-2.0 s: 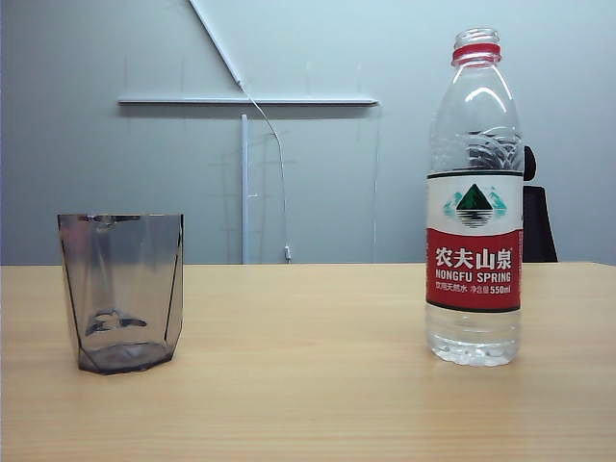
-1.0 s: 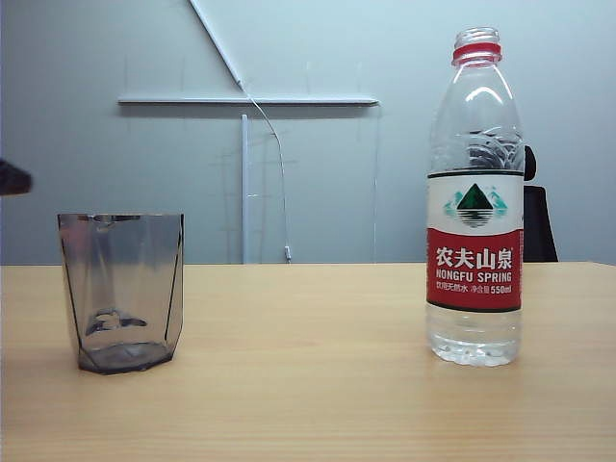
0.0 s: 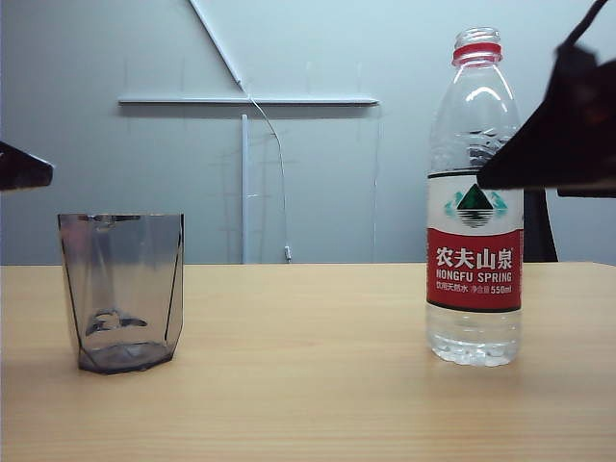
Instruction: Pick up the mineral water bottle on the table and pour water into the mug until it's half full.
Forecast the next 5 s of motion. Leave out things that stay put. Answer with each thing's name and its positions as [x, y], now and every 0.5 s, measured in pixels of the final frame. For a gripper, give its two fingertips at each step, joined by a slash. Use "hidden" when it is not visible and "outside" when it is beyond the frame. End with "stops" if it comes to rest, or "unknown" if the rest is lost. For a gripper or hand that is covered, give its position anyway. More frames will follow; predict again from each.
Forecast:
clear water bottle with red label: [475, 200] [475, 200] [476, 201] [433, 188] [335, 158] [283, 181] [269, 183] [269, 179] [269, 174] stops
robot's left gripper: [58, 172]/[58, 172] [58, 172]/[58, 172] [58, 172]/[58, 172] [44, 177]/[44, 177] outside stops
robot's right gripper: [487, 180]/[565, 188] [434, 210]/[509, 215] [423, 229]/[490, 235] [429, 212]/[470, 215] [314, 194]/[343, 177] [274, 232]/[290, 198] [285, 229]/[289, 189] [283, 228]/[280, 186] [294, 212]/[287, 169] [295, 206]/[286, 163] [298, 204]/[289, 162]

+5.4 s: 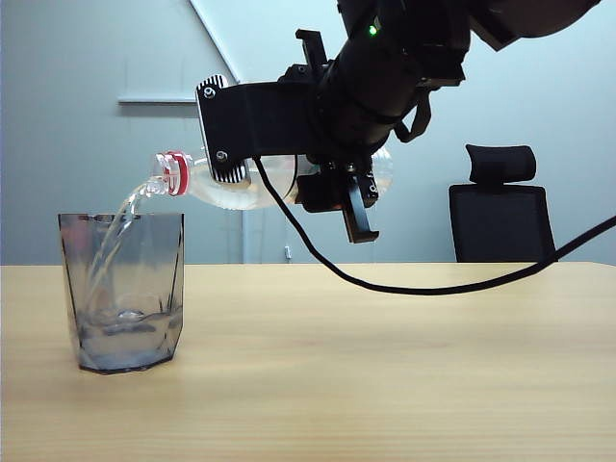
clear water bottle with red label: [275, 171] [274, 170] [274, 154] [296, 146] [398, 178] [436, 194] [452, 200] stops
robot's right gripper: [299, 203]/[289, 161] [299, 203]/[289, 160] [294, 203]/[294, 161] [271, 166]/[306, 144] [364, 206]/[411, 206] [417, 220]/[464, 222] [406, 229]/[472, 230] [399, 231]/[493, 226] [419, 237]/[519, 224] [459, 143]/[566, 150] [546, 63]/[581, 74]

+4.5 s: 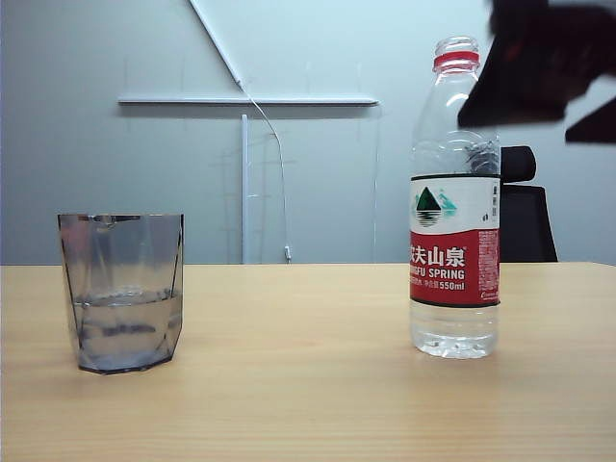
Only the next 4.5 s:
robot's right gripper: [462, 129]/[569, 139] [563, 60]/[581, 66] [597, 47]/[602, 49] [600, 41]/[605, 44] outside outside outside outside stops

